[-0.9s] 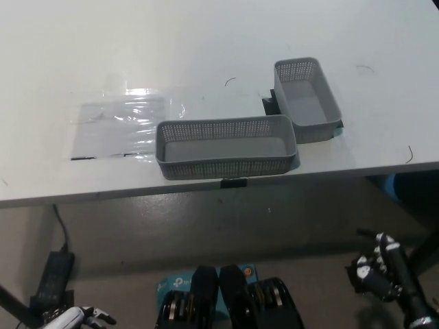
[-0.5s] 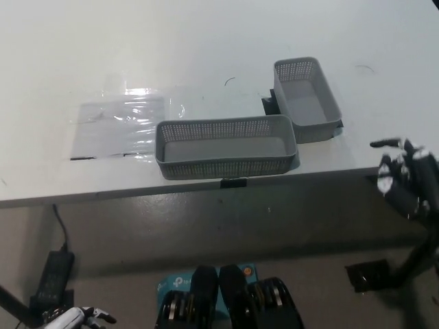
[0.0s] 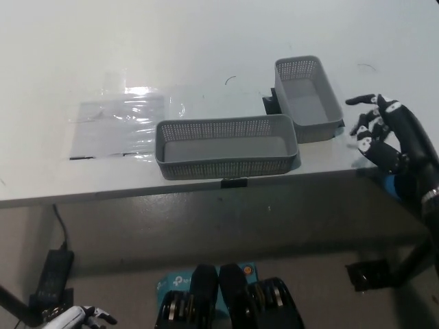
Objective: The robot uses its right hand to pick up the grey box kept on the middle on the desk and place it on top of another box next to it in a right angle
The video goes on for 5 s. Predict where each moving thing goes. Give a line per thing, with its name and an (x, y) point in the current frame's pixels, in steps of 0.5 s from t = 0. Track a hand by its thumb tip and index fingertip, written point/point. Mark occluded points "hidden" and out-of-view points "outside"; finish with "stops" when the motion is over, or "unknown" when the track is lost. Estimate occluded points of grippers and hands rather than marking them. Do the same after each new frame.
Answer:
small grey perforated basket: (308, 99) (308, 99) (308, 99) (311, 98) (312, 98) (308, 95) (312, 96) (312, 75) (294, 68) (267, 86) (245, 117)
left robot hand: (105, 328)/(117, 323) (104, 328)/(115, 321) (104, 325)/(115, 317) (102, 321)/(114, 315) (101, 319)/(113, 312) (101, 315)/(112, 308) (100, 313)/(112, 304) (100, 313)/(112, 304) (99, 313)/(111, 305) stops
right robot hand: (362, 122)/(346, 102) (328, 117)/(315, 89) (314, 132)/(297, 100) (316, 139)/(298, 110) (312, 137)/(293, 113) (305, 135)/(286, 114) (302, 124)/(292, 107) (301, 100)/(296, 83) (284, 86)/(279, 71) (258, 100)/(252, 86) (234, 135)/(229, 123)

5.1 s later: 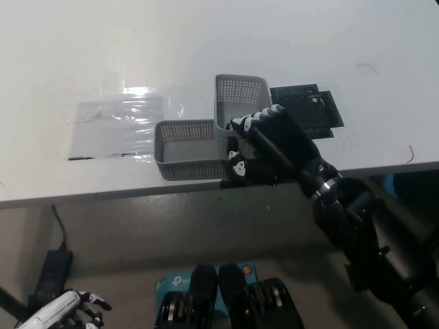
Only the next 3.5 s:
small grey perforated basket: (244, 117) (239, 121) (233, 122) (222, 130) stops
left robot hand: (99, 315)/(111, 308) (101, 313)/(112, 307) (102, 313)/(112, 306) (106, 328)/(117, 325) (108, 328)/(119, 326) (108, 328)/(118, 324) stops
right robot hand: (233, 138)/(227, 127) (224, 158)/(211, 136) (226, 173)/(206, 134) (227, 172)/(199, 125) (239, 147)/(209, 94) (293, 158)/(272, 99) (371, 216)/(368, 173) (364, 250)/(357, 234)

